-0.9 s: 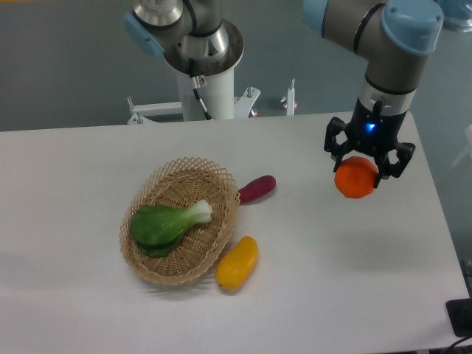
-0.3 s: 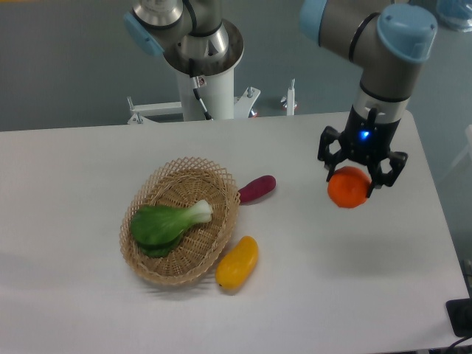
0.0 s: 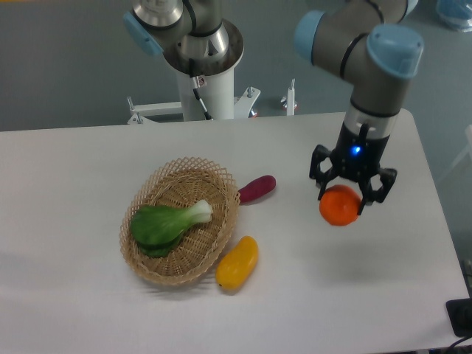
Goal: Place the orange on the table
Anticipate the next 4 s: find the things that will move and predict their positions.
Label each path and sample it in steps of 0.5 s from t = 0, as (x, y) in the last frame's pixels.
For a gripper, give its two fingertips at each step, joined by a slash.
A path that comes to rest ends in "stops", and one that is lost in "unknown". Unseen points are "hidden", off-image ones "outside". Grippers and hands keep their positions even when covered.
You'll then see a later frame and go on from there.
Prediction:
orange: (340, 205) (324, 227) (301, 240) (295, 246) (293, 249) stops
gripper: (354, 213)/(323, 202) (338, 235)/(310, 223) (312, 248)/(287, 235) (304, 254)/(281, 241) (305, 258)/(282, 244) (309, 259)/(279, 241) (315, 259)/(280, 238) (377, 242)/(330, 227) (434, 173)/(382, 160)

